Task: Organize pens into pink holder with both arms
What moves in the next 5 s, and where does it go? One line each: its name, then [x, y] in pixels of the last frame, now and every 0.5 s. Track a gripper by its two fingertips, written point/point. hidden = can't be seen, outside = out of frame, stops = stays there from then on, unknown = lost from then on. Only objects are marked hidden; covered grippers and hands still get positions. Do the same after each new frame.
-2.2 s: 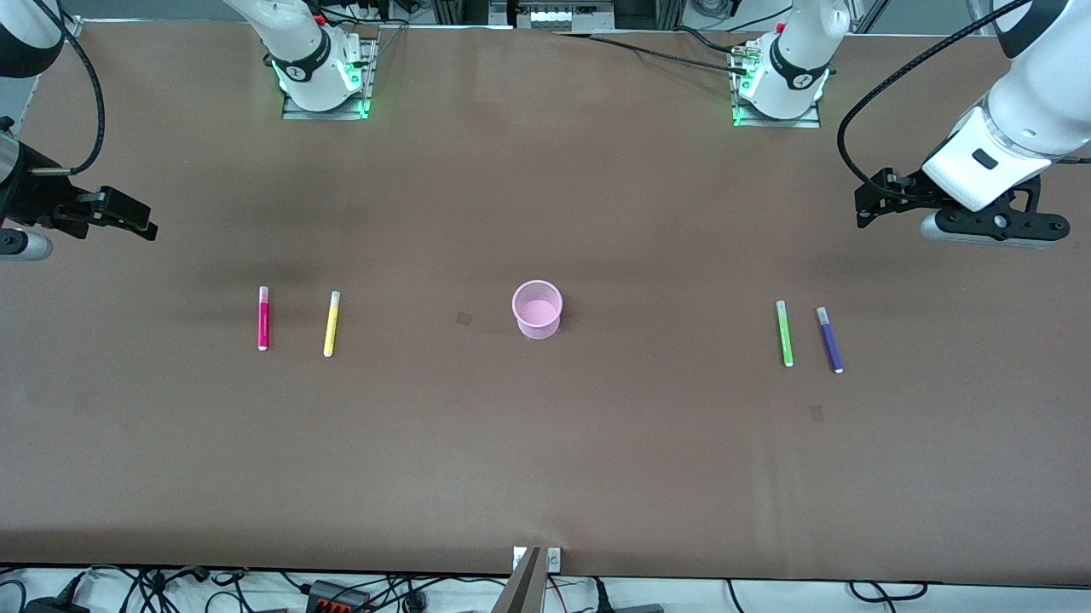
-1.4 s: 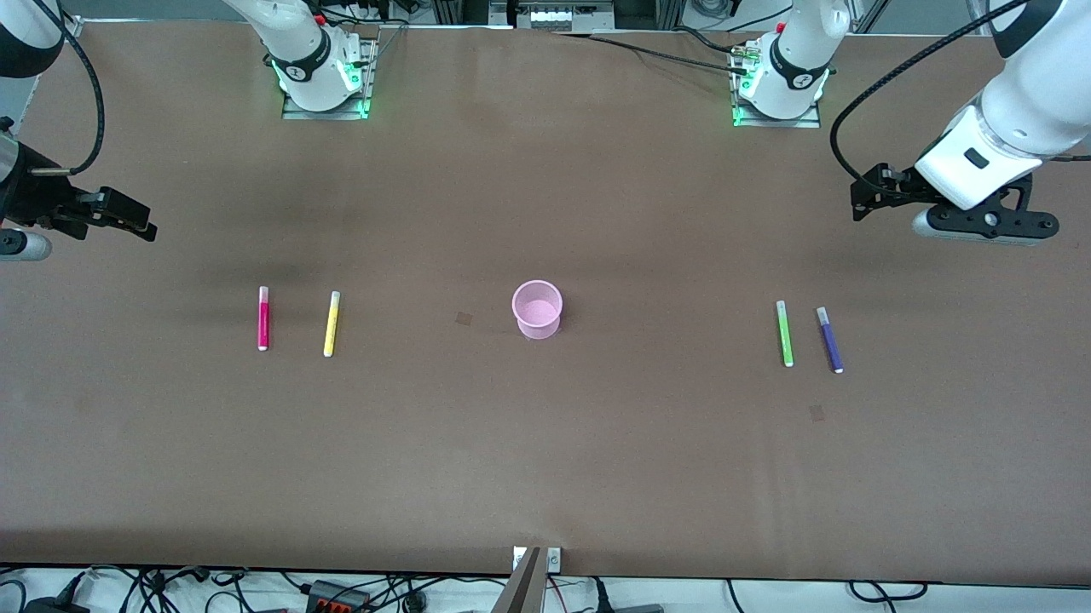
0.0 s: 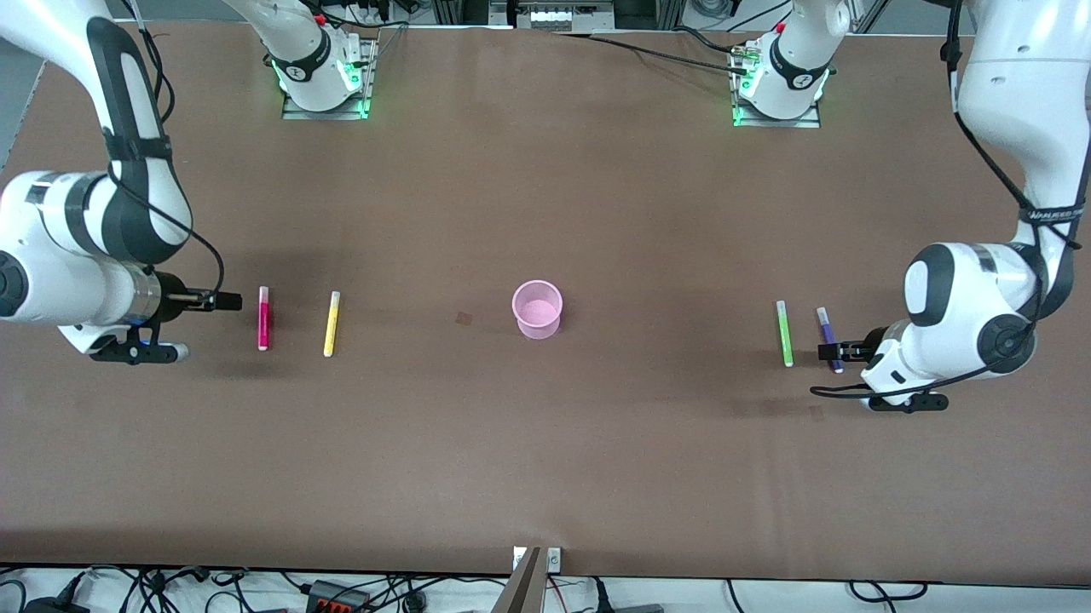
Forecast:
pink pen: [262, 318] [262, 318] [262, 318] [262, 318] [262, 318] [262, 318] [260, 318] [251, 321] [259, 328] [296, 335] [315, 341]
purple pen: [830, 339] [830, 339] [830, 337] [830, 336] [792, 309] hidden hidden [530, 287] [521, 295] [529, 301] [531, 304]
robot's left gripper: [821, 353]/[867, 352] [816, 357]/[854, 357] [822, 360]/[837, 360] [824, 360]/[832, 360] [811, 343]/[820, 345] [667, 278]/[673, 284] [557, 274]/[559, 284] [504, 283]/[504, 293] [508, 284]/[506, 293] [519, 290]/[517, 298] [524, 283]/[518, 309]
robot's right gripper: [186, 304]/[236, 306] [215, 334]/[261, 336] [232, 336]/[276, 337] [238, 338]/[276, 337] [247, 338]/[274, 336] [252, 340]/[268, 338] [256, 340]/[264, 339] [248, 337]/[255, 334] [257, 354]/[264, 349] [307, 357]/[312, 349] [329, 359]/[333, 350]

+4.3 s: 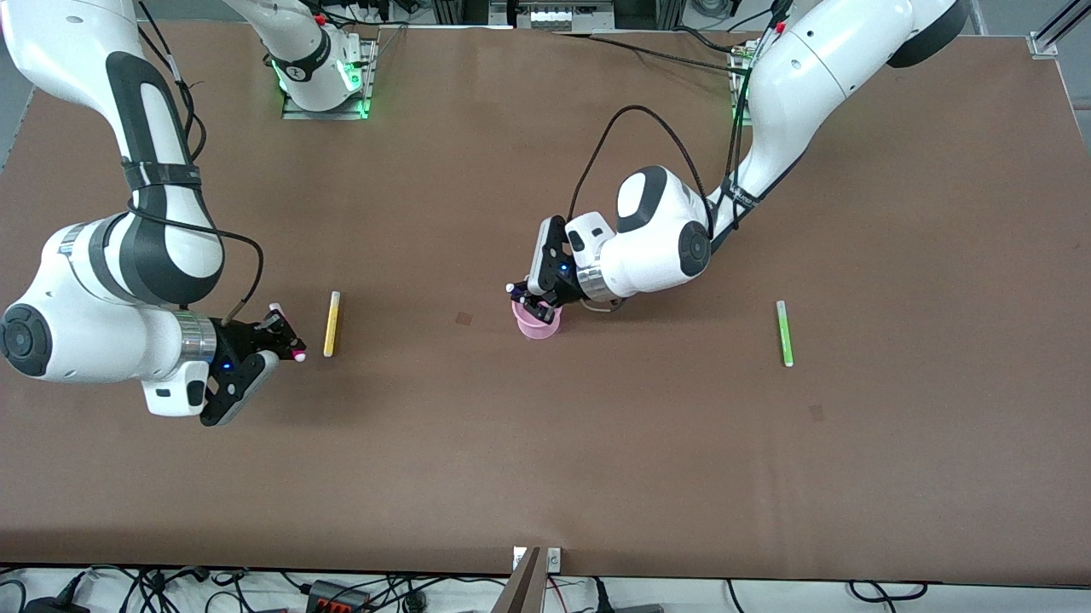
pink pen: [288, 332] [307, 338] [326, 345] [388, 341] [479, 319] [530, 300] hidden hidden hidden hidden hidden
robot's left gripper: [515, 289]/[513, 297] [521, 289]/[518, 302] [528, 268]/[521, 313] [601, 248]/[608, 300] [744, 268]/[773, 315] [871, 255]/[929, 295] [907, 243]/[981, 250] [903, 223]/[972, 225] stops
robot's right gripper: [294, 353]/[300, 346] [321, 359]/[325, 351] [338, 359]/[341, 349] [388, 352]/[391, 341] [506, 324]/[507, 313] [557, 294]/[557, 284] [584, 292]/[584, 282] [582, 295]/[582, 286] [580, 296]/[579, 287] [576, 297]/[576, 288] [569, 302]/[569, 293]

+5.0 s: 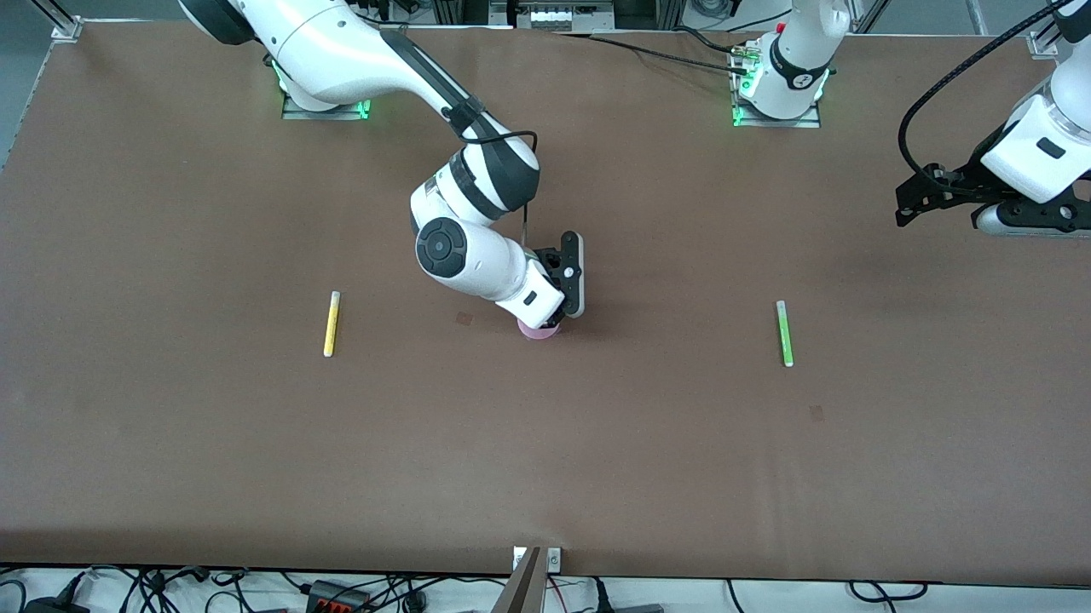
robot's right gripper: [569, 302]/[569, 293] [567, 303]/[567, 294] [562, 307]/[562, 298] [562, 317]/[562, 295] [574, 323]/[584, 272] [519, 321]/[551, 275] [403, 318]/[453, 294] [299, 299]/[353, 292] [250, 300]/[307, 303] [141, 293]/[198, 302] [57, 286]/[123, 292]

